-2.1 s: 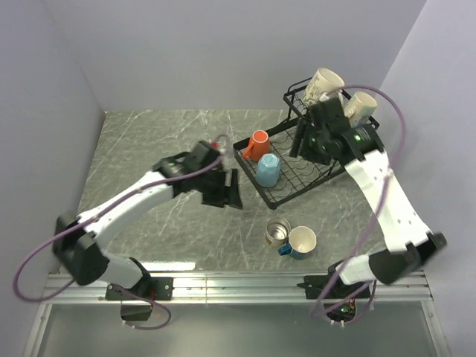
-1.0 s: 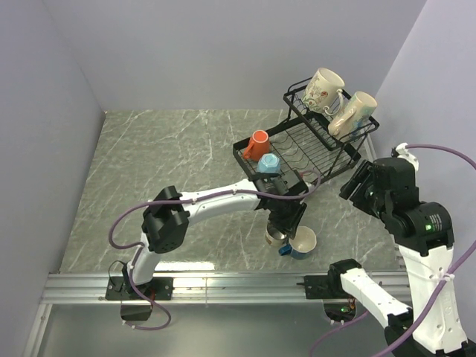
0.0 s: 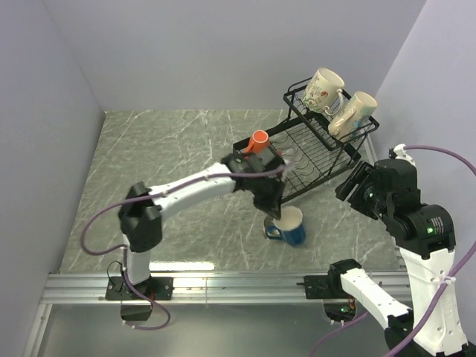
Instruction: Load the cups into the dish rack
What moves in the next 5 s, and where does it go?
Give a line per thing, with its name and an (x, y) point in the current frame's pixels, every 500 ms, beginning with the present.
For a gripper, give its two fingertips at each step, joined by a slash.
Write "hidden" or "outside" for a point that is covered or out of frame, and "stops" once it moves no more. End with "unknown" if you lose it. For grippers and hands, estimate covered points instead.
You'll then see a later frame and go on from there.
dark blue mug: (288, 227) (271, 192) (255, 160) (254, 160) (257, 160) (256, 161) (257, 166) (274, 170) (291, 176) (287, 181) (280, 185)
robot's left gripper: (279, 218)/(279, 218) (250, 182)/(250, 182) (241, 162)/(241, 162) (243, 162)/(243, 162) (248, 162)/(248, 162) (250, 159)/(250, 159) (252, 169)/(253, 160) (233, 178)/(239, 166) (212, 190)/(221, 180) (204, 195)/(213, 187) (196, 198)/(206, 190)
robot's right gripper: (337, 188)/(356, 199) (298, 174)/(313, 182) (282, 160)/(288, 166) (282, 151)/(281, 154) (263, 154)/(265, 157) (261, 149)/(265, 154) (258, 160)/(265, 166) (274, 160)/(286, 168) (289, 160)/(311, 169) (278, 170)/(301, 176) (273, 172)/(295, 177)

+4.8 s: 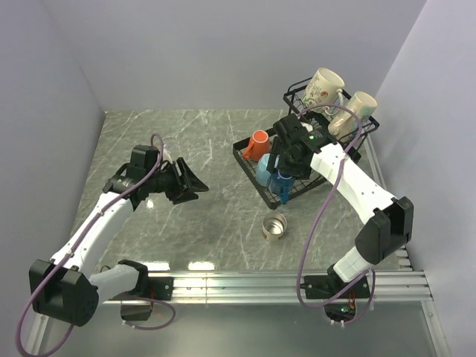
dark blue mug: (282, 184) (277, 185) (275, 183) (273, 181) (272, 182) (273, 184) (275, 183) stops
cream and brown steel cup: (274, 227) (274, 227) (274, 227) (274, 227) (274, 227) (274, 227) (274, 227) (274, 227) (274, 227) (277, 229) (271, 207)
light blue cup: (267, 170) (267, 165) (267, 163) (268, 160) stops
robot's left gripper: (197, 197)/(207, 189) (196, 200)/(206, 192) (195, 203)/(204, 195) (193, 203)/(203, 196) (192, 203)/(203, 195) (192, 202)/(203, 194) (193, 202)/(204, 194) (205, 203)/(217, 198) (242, 219)/(255, 217) (264, 226)/(269, 226) (266, 227)/(266, 227)
robot's right gripper: (273, 172)/(296, 178) (269, 173)/(291, 178) (266, 171)/(287, 176) (264, 169)/(284, 175) (265, 174)/(285, 179) (266, 173)/(286, 179) (266, 172)/(289, 179) (270, 164)/(294, 172) (300, 176)/(326, 186) (311, 192)/(337, 202) (304, 189)/(329, 199)

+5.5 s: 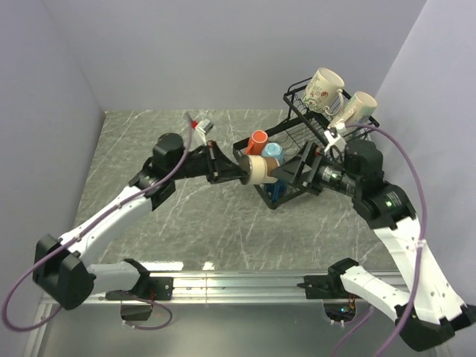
cream and brown steel cup: (259, 170) (251, 169) (249, 166) (252, 162) (295, 151) (308, 168) (299, 175) (296, 174) stops
robot's left gripper: (247, 174)/(247, 174) (240, 174)/(240, 174) (239, 170)/(239, 170) (236, 174)/(239, 167) (211, 192)/(224, 183) (203, 201)/(218, 193) (202, 202)/(217, 193) (198, 205)/(215, 196) (195, 205)/(211, 197) (195, 205)/(211, 197) (194, 201)/(212, 194)
robot's right gripper: (272, 172)/(287, 180) (257, 158)/(260, 171) (256, 155)/(256, 168) (255, 152)/(256, 165) (296, 142)/(313, 151) (306, 159)/(326, 164) (296, 170)/(316, 173) (290, 166)/(308, 170) (286, 164)/(305, 168) (284, 166)/(307, 171) (275, 155)/(301, 159)

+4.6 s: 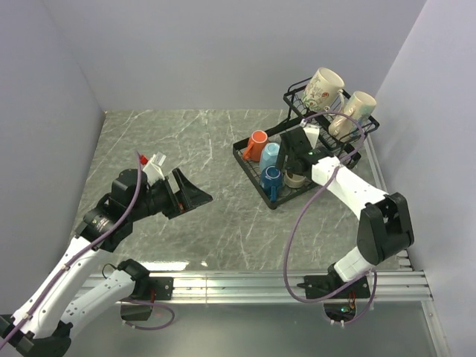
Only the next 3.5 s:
robot's left gripper: (195, 205)/(211, 197) (193, 196)/(212, 190) (184, 166)/(208, 162) (219, 137)/(239, 133) (184, 153)/(209, 157) (137, 185)/(162, 183) (137, 171)/(160, 170) (139, 168)/(163, 167)
robot's right gripper: (285, 166)/(308, 171) (271, 156)/(298, 160) (307, 187)/(332, 193) (336, 205)/(355, 217) (346, 208)/(361, 219) (336, 208)/(354, 218) (327, 210)/(345, 219) (329, 206)/(346, 216)

